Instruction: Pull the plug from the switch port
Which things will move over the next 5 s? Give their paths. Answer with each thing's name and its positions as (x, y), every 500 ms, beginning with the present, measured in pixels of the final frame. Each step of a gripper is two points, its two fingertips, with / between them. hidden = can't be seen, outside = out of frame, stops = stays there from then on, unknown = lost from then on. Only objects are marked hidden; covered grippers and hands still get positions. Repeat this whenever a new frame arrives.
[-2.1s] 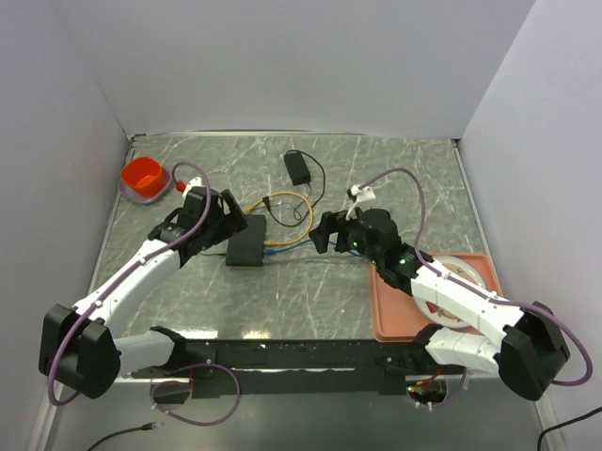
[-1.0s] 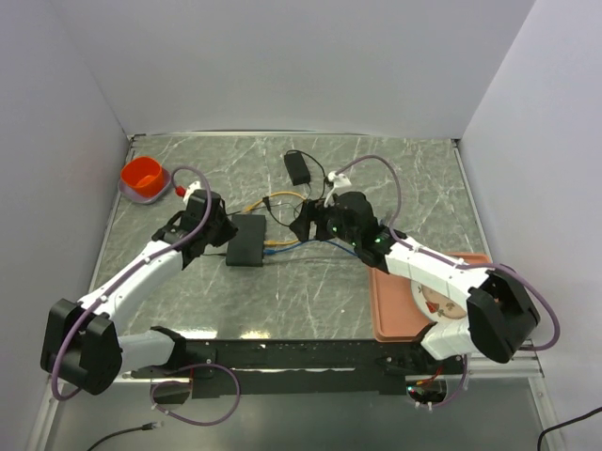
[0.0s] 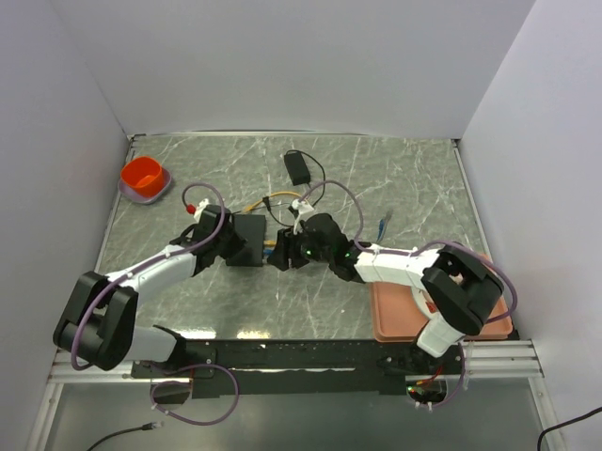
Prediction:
robot's right gripper: (267, 259)/(281, 254) (263, 262)/(277, 261) (273, 219)/(286, 220) (270, 228)/(281, 228) (268, 229)/(278, 230) (266, 229)/(274, 230) (264, 231)/(272, 231) (266, 236)/(273, 235) (265, 239)/(272, 238) (262, 242)/(269, 240) (264, 243)/(269, 242)

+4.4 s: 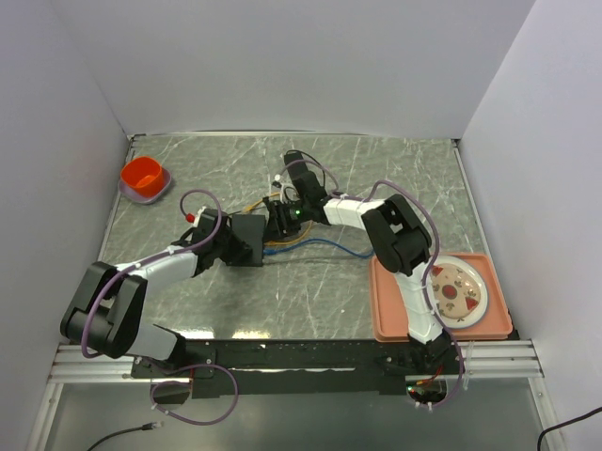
robot's left gripper: (249, 247)/(249, 247) (250, 247)/(250, 247) (250, 247)/(250, 247) (252, 245)/(252, 245) (257, 243)/(257, 243) (263, 244)/(263, 244) (266, 246)/(266, 246) (263, 241)/(263, 241) (253, 231)/(262, 225) (243, 253)/(262, 237) (246, 255)/(263, 238)
robot's right gripper: (263, 241)/(270, 240) (264, 243)/(269, 242) (265, 243)/(267, 243) (265, 244)/(267, 243) (265, 244)/(267, 244) (265, 244)/(267, 244) (269, 246)/(271, 246) (274, 246)/(274, 246) (278, 238)/(291, 236) (312, 222)/(328, 220) (316, 228)/(331, 226)

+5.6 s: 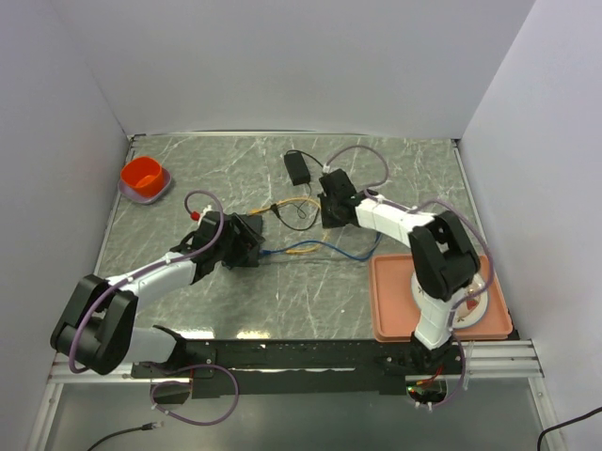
yellow ethernet cable: (297, 223) (340, 178) (368, 169) (378, 167) stops
robot's left gripper: (247, 255)/(263, 239) (249, 255)/(265, 239) (251, 255)/(267, 240) (249, 256)/(264, 240) (245, 254)/(246, 253) stops
robot's right gripper: (328, 223)/(328, 223) (359, 184)/(359, 184) (400, 158)/(404, 162) (351, 164)/(362, 170) (271, 237)/(280, 235) (261, 240)/(269, 236) (261, 247)/(268, 244) (258, 248)/(264, 244) (258, 250)/(264, 247) stops

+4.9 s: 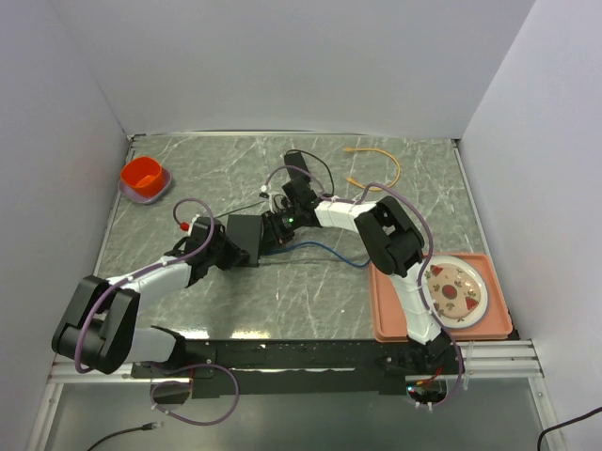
black network switch: (243, 241) (243, 241) (243, 241) (243, 241) (248, 240) (250, 240) (250, 240) (250, 240) (251, 240) stops
robot's left gripper: (246, 253)/(246, 253) (247, 253)/(247, 253) (248, 253)/(248, 253) (248, 252)/(248, 252) (250, 253)/(250, 253) (254, 254)/(255, 253) (240, 261)/(260, 249) (239, 261)/(260, 255) (243, 262)/(264, 257) (247, 262)/(267, 259) (250, 260)/(270, 256)
robot's right gripper: (260, 252)/(263, 251) (261, 252)/(263, 252) (261, 252)/(263, 252) (262, 252)/(264, 251) (267, 253)/(269, 252) (269, 253)/(271, 252) stops

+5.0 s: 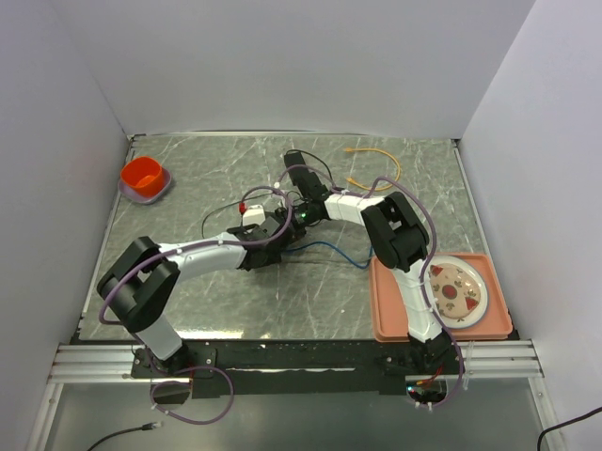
blue ethernet cable: (333, 250) (333, 251) (333, 251) (335, 258) (338, 259) (341, 242) (357, 185) (367, 171) (357, 176) (348, 179) (347, 177)
robot's left gripper: (250, 260)/(270, 256) (249, 261)/(268, 253) (249, 261)/(268, 253) (248, 261)/(267, 252) (246, 260)/(265, 252) (251, 240)/(277, 229) (247, 247)/(274, 237) (247, 252)/(274, 240) (244, 253)/(270, 240) (225, 249)/(235, 241) (244, 245)/(245, 245)
robot's right gripper: (273, 250)/(275, 250) (273, 250)/(275, 250) (274, 250)/(275, 249) (278, 254)/(280, 253) (284, 254)/(285, 254) (306, 197)/(308, 197) (370, 115)/(372, 116) (397, 97)/(405, 102) (353, 120)/(367, 129) (275, 209)/(285, 208) (270, 232)/(279, 229)

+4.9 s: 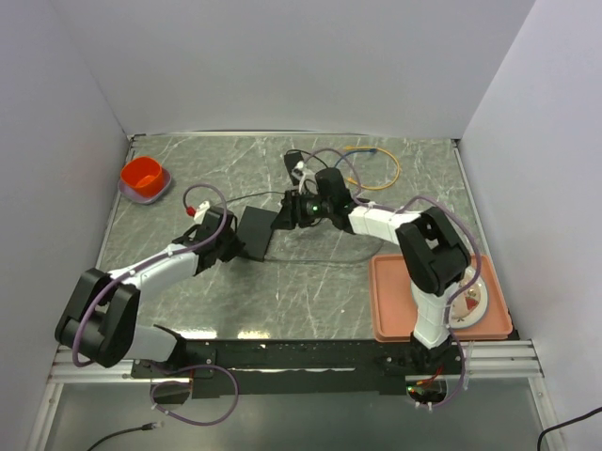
robot's left gripper: (243, 247)/(243, 246) (247, 242)/(247, 241) (246, 243)/(247, 243) (250, 242)/(250, 242) (250, 242)/(250, 242) (250, 242)/(250, 242) (250, 242)/(250, 242) (250, 242)/(250, 242) (250, 242)/(250, 242) (250, 242)/(250, 242) (255, 249)/(256, 248)
robot's right gripper: (271, 226)/(280, 224) (270, 247)/(279, 244) (268, 248)/(277, 245) (263, 253)/(271, 250) (264, 257)/(269, 254) stops

